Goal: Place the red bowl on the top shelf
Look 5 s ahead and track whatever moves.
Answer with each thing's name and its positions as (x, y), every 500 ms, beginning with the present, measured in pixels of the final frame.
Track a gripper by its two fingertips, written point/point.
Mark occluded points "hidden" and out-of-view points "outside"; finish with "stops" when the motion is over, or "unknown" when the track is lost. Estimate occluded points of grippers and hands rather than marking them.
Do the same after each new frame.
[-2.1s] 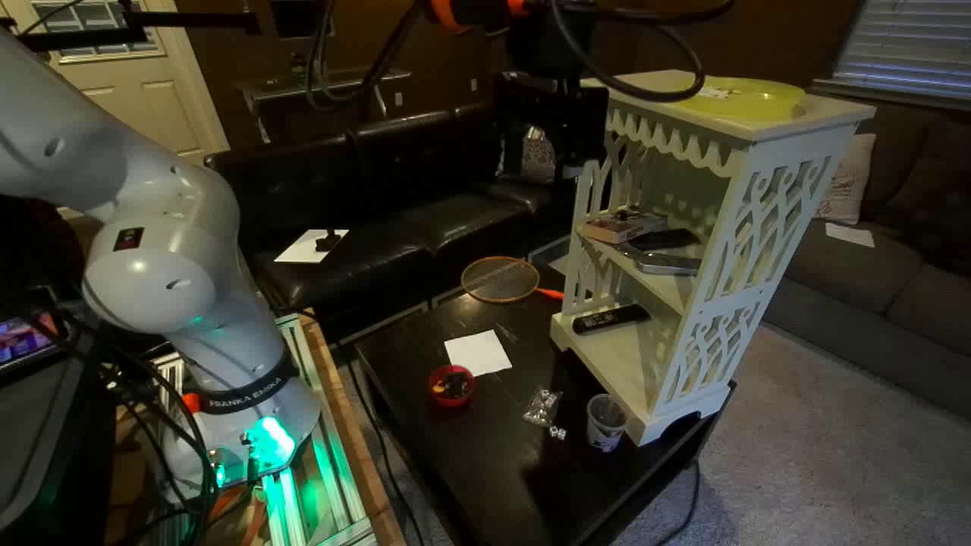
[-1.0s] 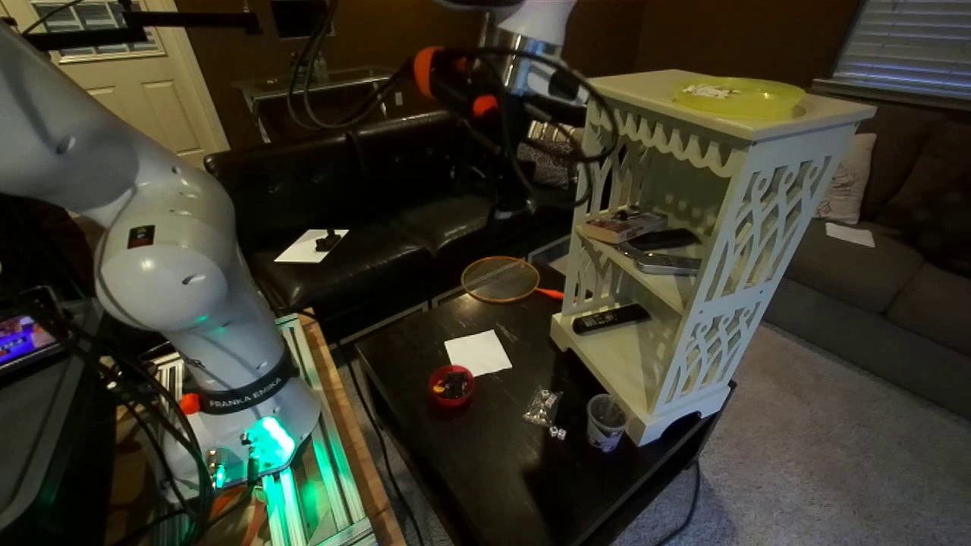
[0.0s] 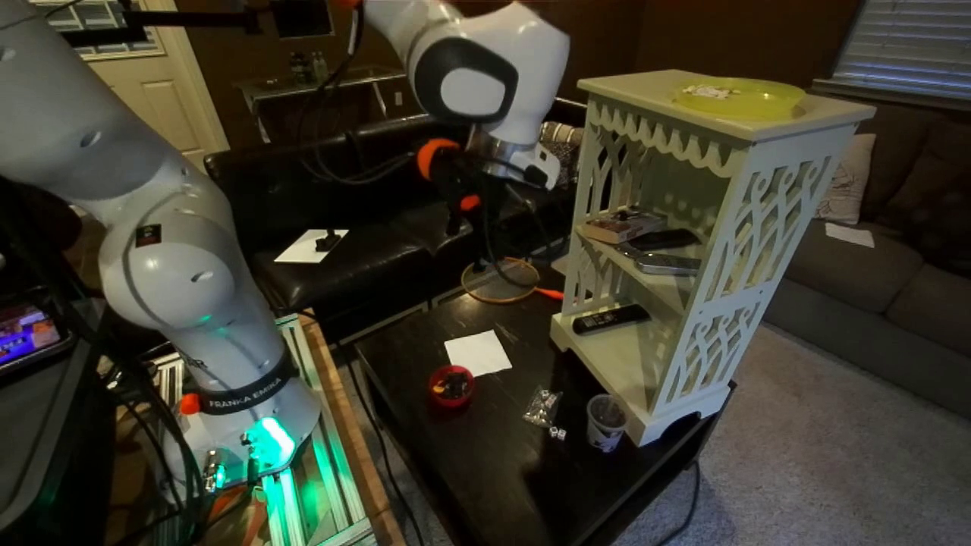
gripper: (481, 272)/(456, 239) (440, 333)/(418, 301) (442, 339)/(420, 309) (440, 358)/(419, 331) (436, 380)/(417, 352) (460, 384)/(442, 357) (476, 405)/(460, 378) (467, 410)/(454, 387) (464, 411)/(458, 397) (463, 412)/(458, 402) (458, 398)/(458, 397)

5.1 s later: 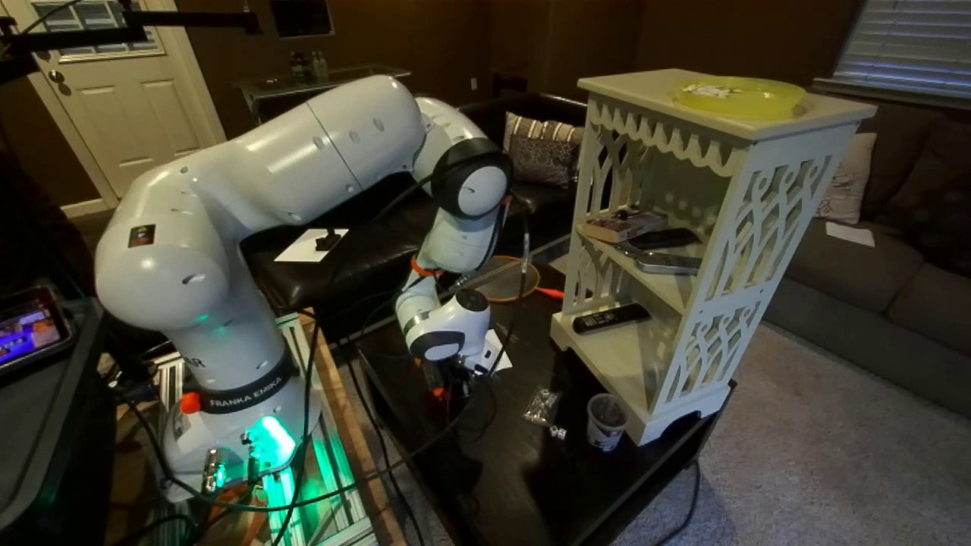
red bowl: (451, 382) (459, 344) (448, 322) (440, 307) (450, 287) (463, 275) (488, 235) (510, 172) (528, 123) (538, 110) (562, 71)
gripper: (457, 396)/(456, 395) (465, 366)/(464, 365) (457, 342)/(456, 341) (448, 330)/(448, 329) (470, 294)/(470, 293) (467, 297)/(467, 295) (505, 255)/(505, 254) (533, 177)/(532, 176) (551, 133)/(550, 132) (562, 121)/(561, 120) (594, 61)/(593, 60)

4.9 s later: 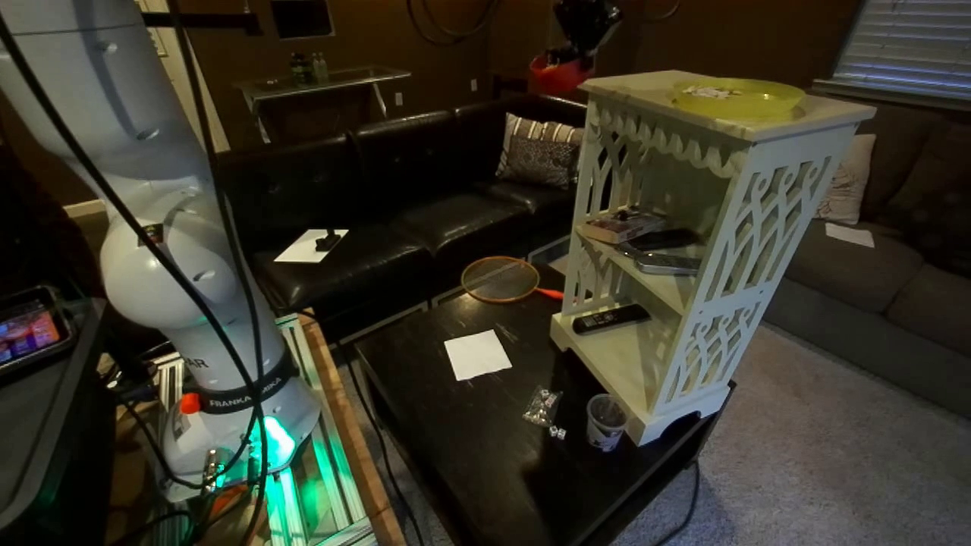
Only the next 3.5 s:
red bowl: (561, 73) (564, 64) (574, 62) (581, 53) (597, 50) (613, 57) (628, 65) (639, 70)
gripper: (591, 67)/(589, 66) (592, 52)/(591, 52) (597, 58)/(596, 58) (594, 46)/(594, 45) (597, 49)/(597, 49) (602, 56)/(602, 56) (623, 54)/(625, 54) (628, 71)/(632, 68)

